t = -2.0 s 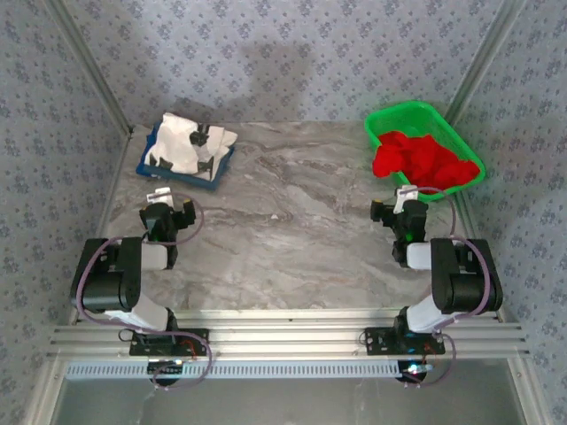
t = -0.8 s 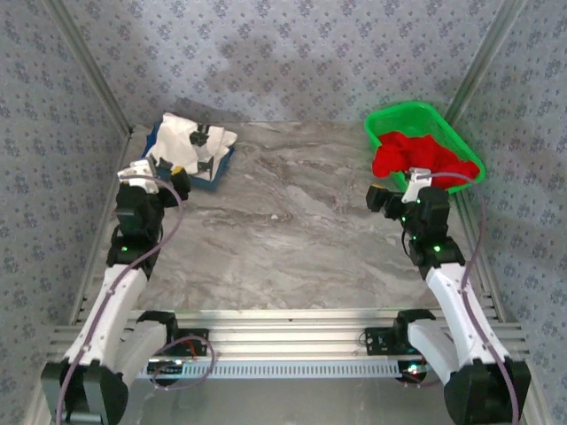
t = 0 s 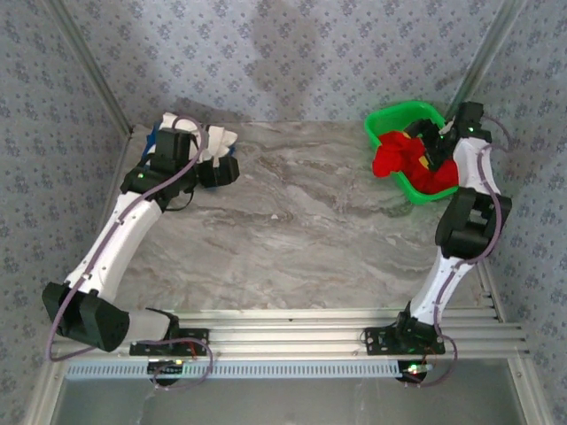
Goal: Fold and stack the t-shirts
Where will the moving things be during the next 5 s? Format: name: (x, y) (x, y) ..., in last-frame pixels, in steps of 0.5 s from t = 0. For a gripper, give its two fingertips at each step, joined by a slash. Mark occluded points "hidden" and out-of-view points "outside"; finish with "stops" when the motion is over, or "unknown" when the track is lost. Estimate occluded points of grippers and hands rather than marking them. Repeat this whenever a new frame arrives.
red t-shirt with bear print: (423, 162) (423, 163) (405, 134) (326, 95) (258, 199) (252, 212) (246, 224) stops
robot's left gripper: (202, 173)/(233, 168) (192, 178)/(225, 172) (182, 183)/(214, 175) (148, 138)/(180, 125) (164, 180)/(194, 168) (185, 223)/(212, 212) (176, 225)/(202, 213) (186, 258)/(208, 242) (211, 276)/(234, 272) (224, 267)/(241, 266) (221, 268)/(237, 269)
robot's right gripper: (406, 135)/(420, 158) (398, 143)/(401, 148) (408, 66)/(409, 67) outside (270, 156)/(271, 157) (248, 190)/(249, 190) (214, 215)/(215, 215) (207, 212)/(223, 223) (278, 190)/(298, 202) (298, 202)/(317, 215) (305, 207)/(322, 221)

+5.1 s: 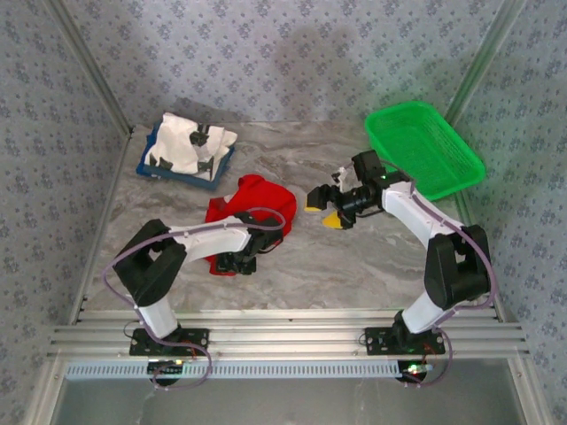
red t-shirt with bear print: (247, 222) (247, 222) (245, 221) (243, 220) (240, 218) (243, 212) (247, 206) (265, 204) (288, 206) (284, 211) (284, 212)
robot's left gripper: (221, 269)/(236, 270) (222, 268)/(234, 269) (226, 266)/(239, 267) (224, 268)/(225, 268) (208, 225)/(208, 225) (179, 197)/(179, 197) (178, 188)/(178, 188) (189, 174)/(189, 174) (199, 248)/(200, 247) (180, 275)/(195, 260) (186, 269)/(198, 256)
robot's right gripper: (305, 209)/(323, 222) (305, 207)/(323, 221) (303, 207)/(320, 221) (302, 210)/(319, 224) (290, 212)/(309, 224) (267, 200)/(285, 212) (261, 206)/(262, 207) (328, 116)/(329, 117) (313, 169)/(314, 169) (314, 170)/(316, 170) (317, 172)/(318, 172)

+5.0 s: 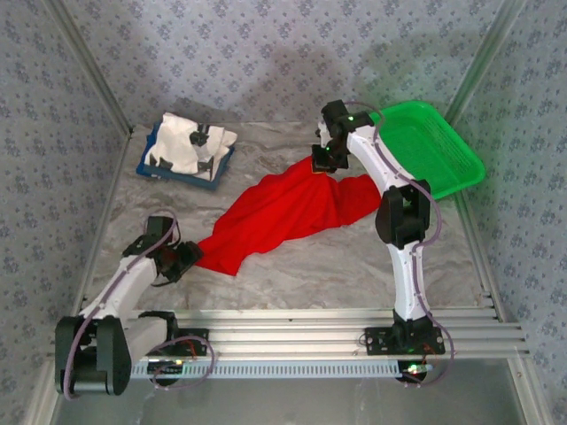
red t-shirt with bear print: (284, 212) (284, 212) (284, 208) (283, 199) (277, 195) (274, 187) (281, 175) (286, 193) (286, 210) (279, 211) (275, 212)
robot's left gripper: (186, 269)/(198, 256) (190, 257)/(200, 249) (192, 230)/(192, 230) (183, 192)/(183, 192) (182, 173)/(182, 173) (172, 151)/(172, 151) (157, 119)/(157, 119) (153, 139)/(153, 139) (166, 217)/(166, 217) (168, 230)/(168, 230) (173, 226)/(173, 226)
robot's right gripper: (317, 172)/(318, 172) (307, 170)/(324, 172) (348, 187)/(371, 194) (351, 209)/(370, 220) (360, 193)/(363, 194) (371, 132)/(372, 133) (396, 88)/(396, 88) (395, 114)/(396, 115) (332, 164)/(332, 165) (326, 167)/(339, 178) (338, 229)/(341, 234)

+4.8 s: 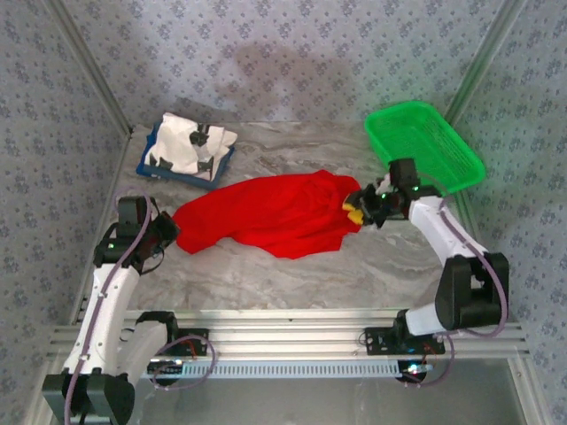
red t-shirt with bear print: (275, 212) (275, 212) (275, 212) (275, 212) (275, 212) (274, 212) (271, 202) (266, 177) (264, 155) (278, 144) (282, 102)
robot's left gripper: (172, 229)/(172, 229) (173, 222)/(173, 222) (173, 221)/(173, 221) (172, 221)/(172, 221) (172, 221)/(172, 221) (170, 223)/(170, 223) (166, 211)/(166, 211) (144, 152)/(144, 152) (113, 57)/(113, 57) (135, 18)/(135, 18) (157, 5)/(157, 5)
robot's right gripper: (344, 206)/(349, 214) (335, 227)/(338, 232) (335, 239)/(338, 246) (333, 232)/(338, 241) (331, 233)/(336, 242) (336, 237)/(337, 237) (341, 194)/(342, 195) (373, 142)/(373, 143) (428, 70)/(428, 71) (431, 61)/(431, 62) (427, 32)/(427, 33)

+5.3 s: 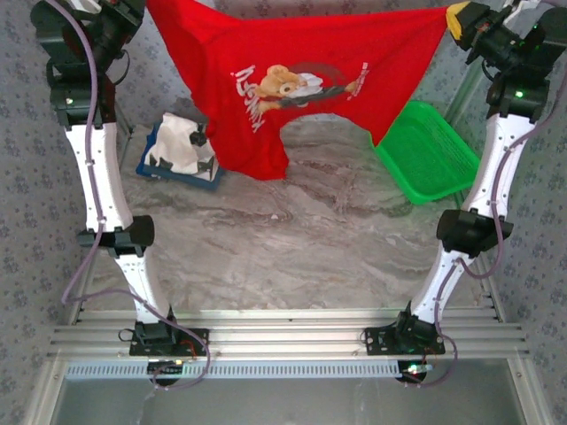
red t-shirt with bear print: (284, 75) (285, 129) (286, 179) (286, 219) (280, 241) (282, 245) stops
robot's left gripper: outside (148, 67)/(148, 67) (170, 222)/(170, 222) (166, 277)/(166, 277) (140, 298)/(140, 298) (154, 279)/(154, 279) (159, 262)/(159, 262) (158, 262)/(158, 262) (158, 265)/(158, 265) (162, 271)/(162, 271) (168, 264)/(168, 264)
robot's right gripper: (451, 9)/(451, 10) (440, 69)/(440, 70) (404, 214)/(404, 215) (406, 251)/(406, 252) (409, 265)/(409, 266) (406, 264)/(406, 264) (395, 255)/(396, 256) (390, 260)/(391, 260) (396, 257)/(397, 258) (395, 276)/(396, 277) (393, 268)/(393, 268)

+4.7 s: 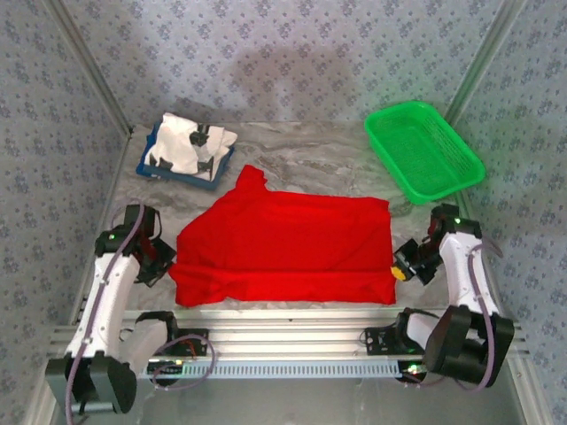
robot's left gripper: (166, 268)/(166, 268) (170, 261)/(170, 261) (173, 259)/(173, 259) (176, 238)/(176, 238) (183, 233)/(183, 233) (169, 238)/(194, 218) (178, 287)/(192, 271) (189, 292)/(193, 286) (183, 290)/(186, 285) (173, 264)/(186, 249) (210, 283)/(223, 267)
robot's right gripper: (395, 273)/(395, 274) (393, 263)/(394, 263) (390, 256)/(390, 256) (389, 255)/(390, 255) (389, 255)/(389, 255) (382, 239)/(401, 252) (370, 254)/(389, 268) (362, 257)/(377, 271) (367, 257)/(383, 270) (362, 238)/(385, 253) (345, 227)/(370, 239)

